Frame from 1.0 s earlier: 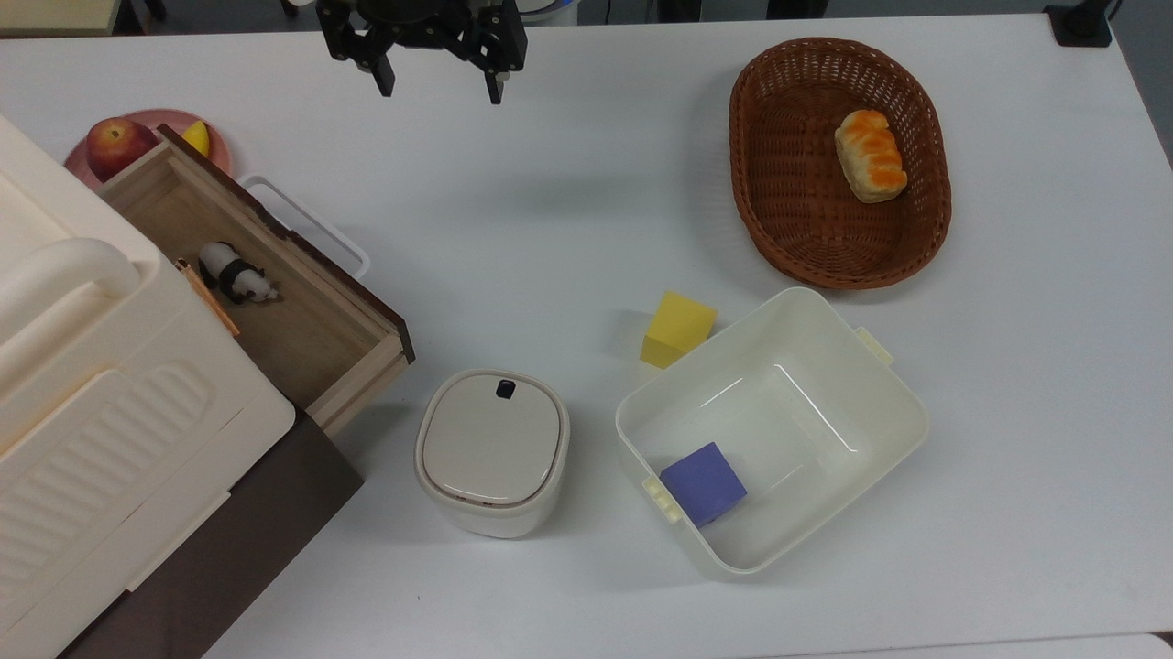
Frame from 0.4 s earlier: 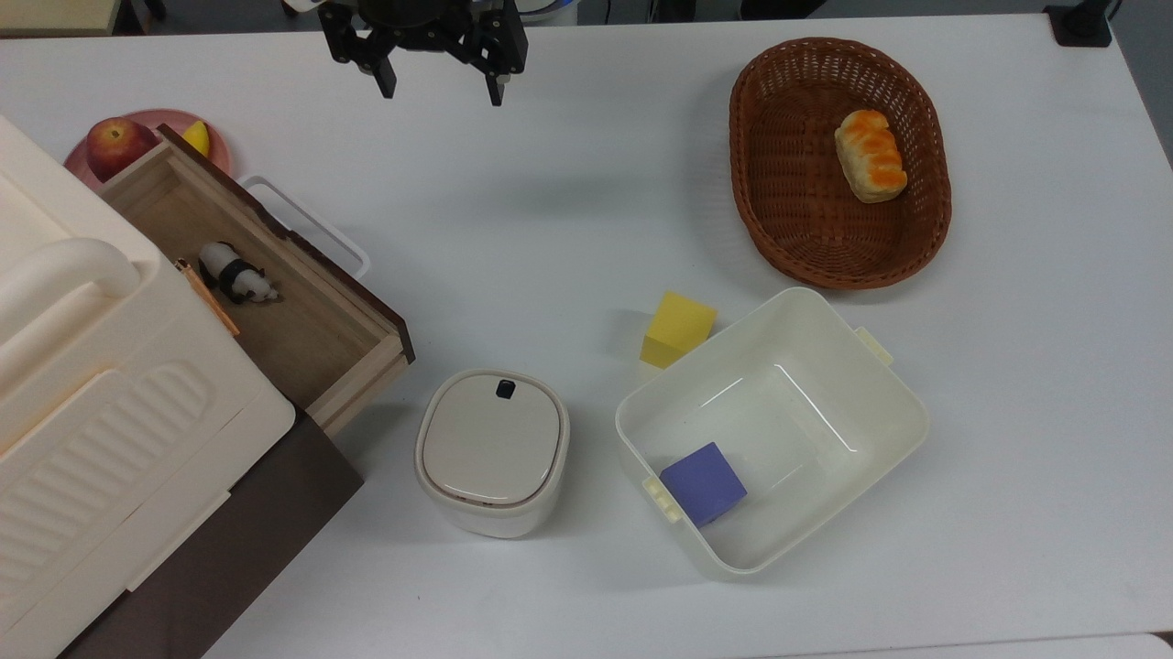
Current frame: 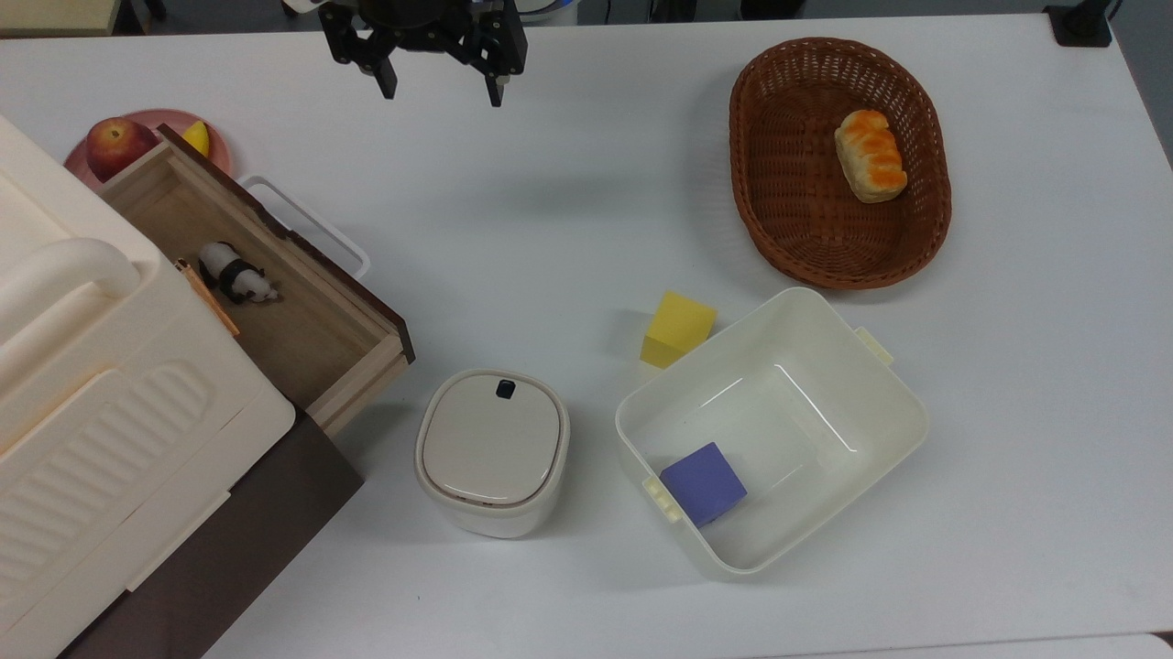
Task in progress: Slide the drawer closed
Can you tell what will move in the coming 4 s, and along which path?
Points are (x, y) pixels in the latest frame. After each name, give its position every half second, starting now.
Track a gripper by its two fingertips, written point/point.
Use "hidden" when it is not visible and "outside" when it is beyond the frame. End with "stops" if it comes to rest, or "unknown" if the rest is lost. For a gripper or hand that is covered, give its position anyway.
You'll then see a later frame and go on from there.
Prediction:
wooden drawer with white handle: (231, 289) (231, 289) (231, 289) (225, 294) (177, 334) (138, 371) stops
gripper: (396, 91)/(493, 98) (420, 104)/(473, 113) (387, 154)/(412, 166) (338, 229)/(359, 244) (272, 264)/(290, 280) (224, 287)/(241, 304) (226, 266)/(252, 282) (321, 131)/(412, 153) (397, 118)/(498, 132)

